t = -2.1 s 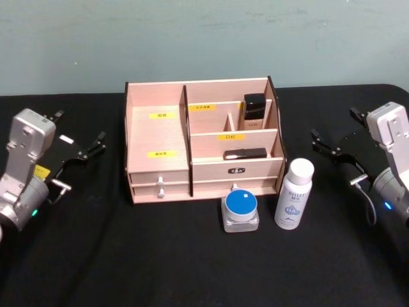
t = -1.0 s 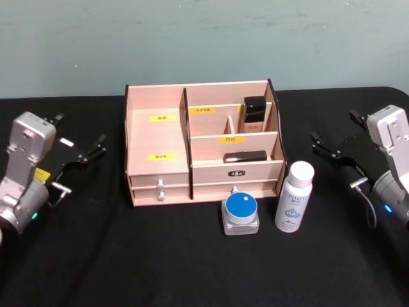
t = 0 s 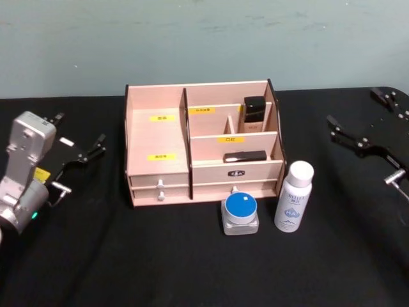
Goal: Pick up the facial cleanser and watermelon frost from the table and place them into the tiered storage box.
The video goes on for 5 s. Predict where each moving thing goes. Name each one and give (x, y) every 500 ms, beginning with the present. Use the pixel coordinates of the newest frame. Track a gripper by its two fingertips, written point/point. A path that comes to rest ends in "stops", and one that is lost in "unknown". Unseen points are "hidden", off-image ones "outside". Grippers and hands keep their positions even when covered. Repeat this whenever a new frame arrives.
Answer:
white bottle: (294, 195) (294, 195) (294, 195) (294, 195) (294, 195) (294, 195) (294, 195) (292, 195) (292, 195) (293, 191) (282, 156)
robot's right gripper: (332, 119)/(372, 92) (319, 160)/(358, 126) (311, 203)/(345, 172) (301, 213)/(332, 185) (282, 203)/(312, 176) (273, 197)/(303, 171) (273, 197)/(302, 171) (278, 191)/(296, 175) (278, 191)/(296, 175) (279, 183)/(298, 168) (276, 156)/(295, 139)

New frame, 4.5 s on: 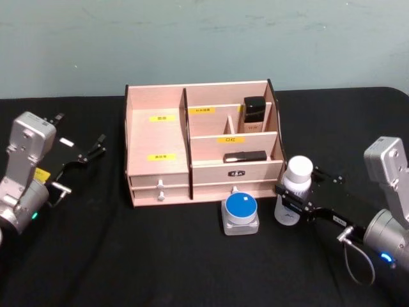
white bottle: (293, 191) (282, 156) (268, 123) (242, 106) (228, 97) (223, 94) (221, 94) (219, 94) (220, 95) (220, 97) (219, 103)
robot's right gripper: (279, 183)/(298, 168) (276, 156)/(295, 139) (250, 114)/(270, 95) (224, 99)/(244, 81) (212, 94)/(231, 77) (207, 90)/(225, 75) (206, 92)/(225, 76) (205, 90)/(223, 75) (206, 91)/(225, 75) (206, 94)/(225, 79) (206, 99)/(223, 85)

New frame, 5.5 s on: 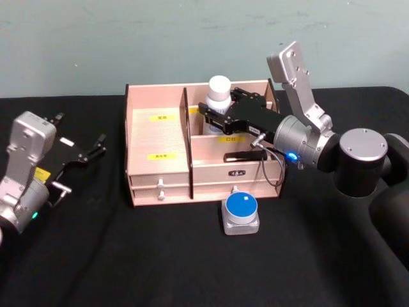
robot's right gripper: (203, 105)/(220, 91) (201, 107)/(223, 89) (200, 108)/(228, 83) (215, 119)/(244, 90) (231, 169)/(261, 134) (241, 225)/(271, 192) (242, 235)/(271, 203) (244, 231)/(272, 200) (238, 225)/(266, 195) (232, 222)/(259, 193) (229, 221)/(256, 192)

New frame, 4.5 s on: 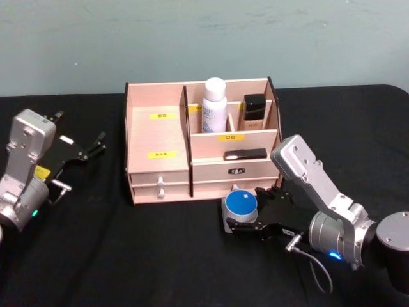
clear jar with blue lid: (240, 212) (240, 212) (240, 212) (240, 212) (240, 211) (239, 210) (236, 210) (235, 210) (233, 205) (227, 192) (203, 167)
robot's right gripper: (232, 222)/(259, 193) (229, 221)/(256, 192) (226, 220)/(253, 191) (227, 221)/(253, 193) (227, 222)/(254, 193) (229, 219)/(251, 195) (230, 218)/(250, 196) (230, 217)/(249, 197) (229, 215)/(249, 195) (224, 200)/(243, 178) (197, 173)/(217, 148)

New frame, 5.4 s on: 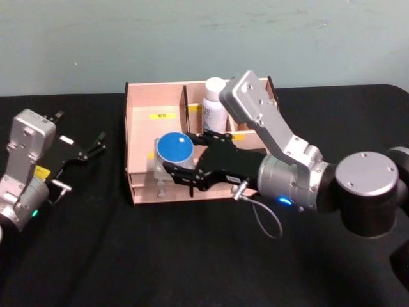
clear jar with blue lid: (174, 157) (165, 139) (164, 129) (161, 126) (159, 128) stops
robot's right gripper: (169, 165)/(189, 140) (161, 145)/(181, 122) (160, 132)/(179, 110) (156, 130)/(175, 109) (154, 135)/(173, 114) (155, 137)/(173, 116) (152, 141)/(178, 112) (158, 104)/(188, 74) (215, 42)/(256, 12) (309, 38)/(356, 18) (320, 93)/(363, 77)

